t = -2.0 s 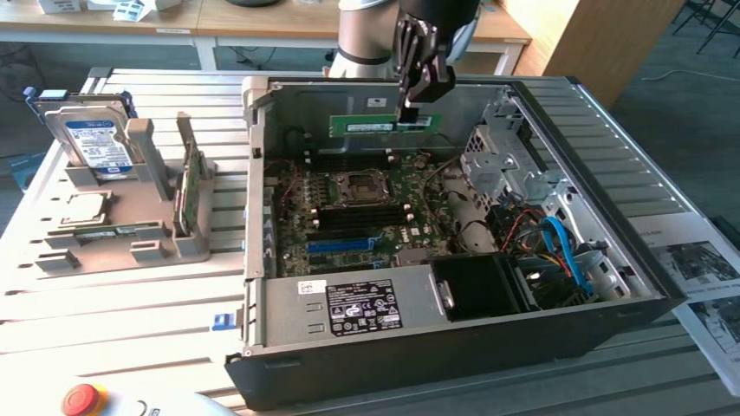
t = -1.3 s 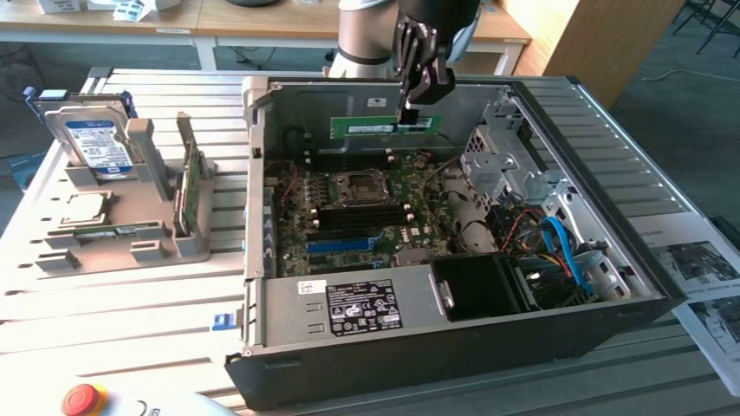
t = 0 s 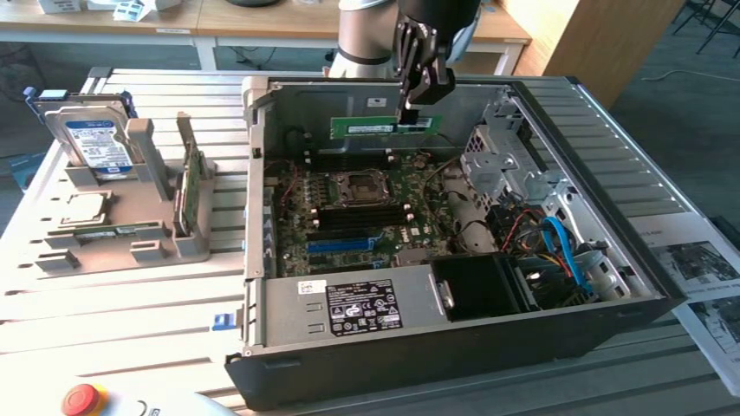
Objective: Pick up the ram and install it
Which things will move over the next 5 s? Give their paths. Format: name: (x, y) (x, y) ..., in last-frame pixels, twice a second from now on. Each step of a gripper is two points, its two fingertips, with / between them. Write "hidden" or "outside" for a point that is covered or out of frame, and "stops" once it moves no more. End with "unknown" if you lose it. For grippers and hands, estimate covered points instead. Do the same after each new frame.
green RAM stick: (386, 126) (385, 132) (383, 137) (383, 142) (381, 147) (380, 151) (379, 156) (377, 161) (376, 164) (374, 167) (373, 169)
gripper: (404, 121)/(404, 122) (403, 125)/(403, 126) (402, 131)/(402, 132) (400, 137)/(401, 138) (399, 143)/(399, 143) (398, 147)/(398, 148) (397, 152)/(397, 153) (394, 156)/(395, 157) (392, 159)/(393, 160) (390, 162)/(391, 163) (389, 165)/(389, 165)

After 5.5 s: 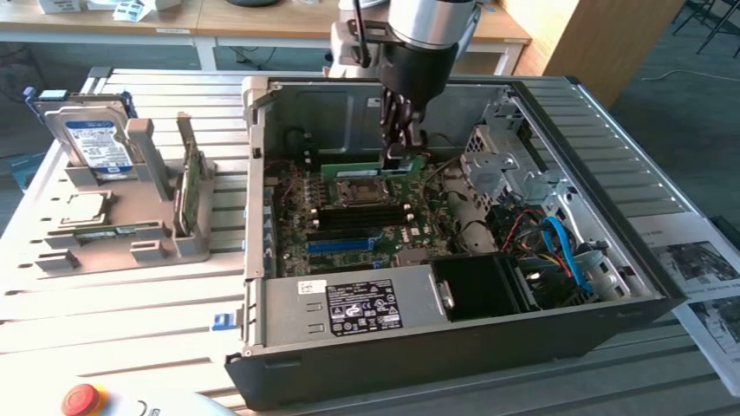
green RAM stick: (371, 172) (370, 175) (370, 178) (369, 181) (368, 184) (367, 188) (364, 193) (364, 197) stops
gripper: (387, 166)/(387, 167) (386, 168)/(386, 169) (384, 171)/(384, 172) (382, 175)/(382, 176) (381, 179)/(381, 180) (380, 184)/(380, 185) (379, 188)/(379, 189) (378, 193)/(378, 194) (377, 196)/(377, 197) stops

